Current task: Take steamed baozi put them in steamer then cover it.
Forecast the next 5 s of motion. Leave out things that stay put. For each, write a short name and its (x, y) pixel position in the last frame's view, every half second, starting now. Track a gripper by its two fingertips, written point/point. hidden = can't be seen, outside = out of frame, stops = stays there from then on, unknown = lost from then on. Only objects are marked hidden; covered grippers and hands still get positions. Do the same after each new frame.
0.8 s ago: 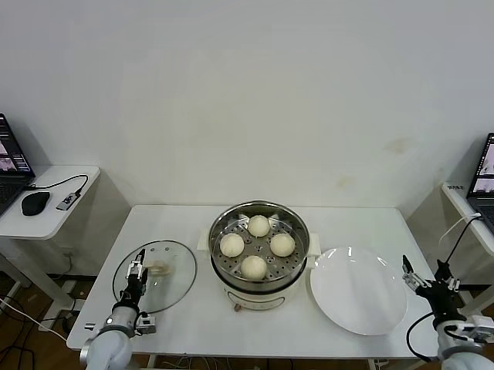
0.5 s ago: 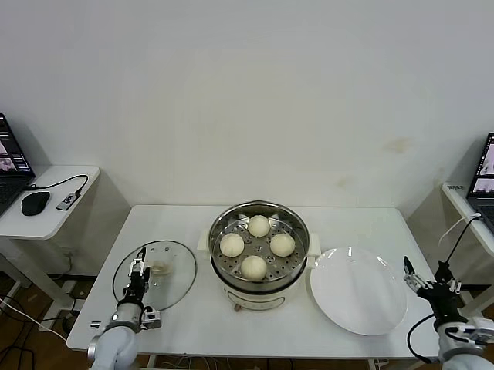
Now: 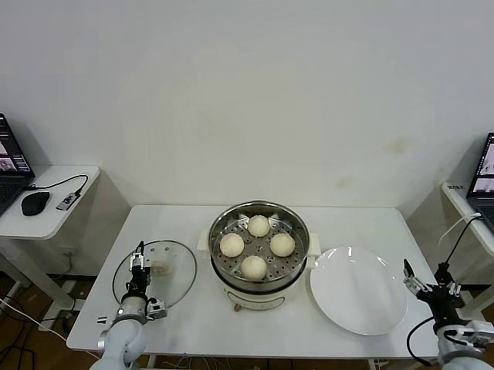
glass lid with cream handle: (154, 277) (154, 277) (150, 277) (146, 271) (144, 254) (152, 240) (201, 237) (250, 234) (261, 237) (260, 240) (259, 241)
robot's left gripper: (143, 240)/(149, 259) (142, 244)/(149, 259) (144, 252)/(146, 257) (134, 248)/(134, 250) (111, 228)/(112, 230) (132, 212)/(133, 214) (184, 201)/(185, 203) (239, 196)/(239, 199) (256, 204)/(256, 206) (255, 207)/(255, 209) (251, 210)/(252, 213)
robot's right gripper: (438, 264)/(406, 259) (441, 266)/(408, 260) (442, 266)/(409, 261) (442, 262)/(409, 256) (439, 260)/(406, 255) (439, 265)/(405, 260) (440, 269)/(407, 263) (443, 272)/(409, 266) stops

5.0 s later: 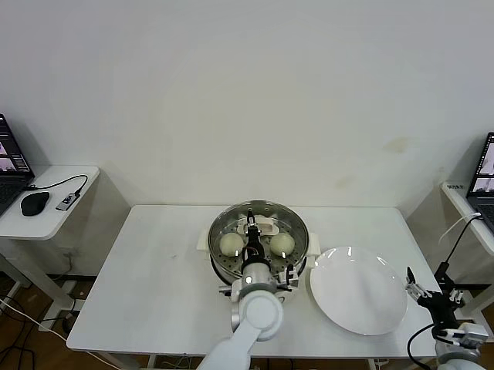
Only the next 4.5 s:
robot's left gripper: (251, 210)/(252, 213) (251, 212)/(251, 214) (250, 209)/(253, 222) (251, 211)/(259, 235) (224, 207)/(243, 231) (176, 218)/(207, 232) (149, 266)/(181, 273) (150, 288)/(182, 293) stops
robot's right gripper: (443, 273)/(410, 267) (443, 273)/(409, 267) (443, 273)/(409, 267) (443, 274)/(409, 268) (431, 272)/(398, 268) (405, 279)/(373, 278) (386, 289)/(355, 290) (373, 292)/(343, 295) stops

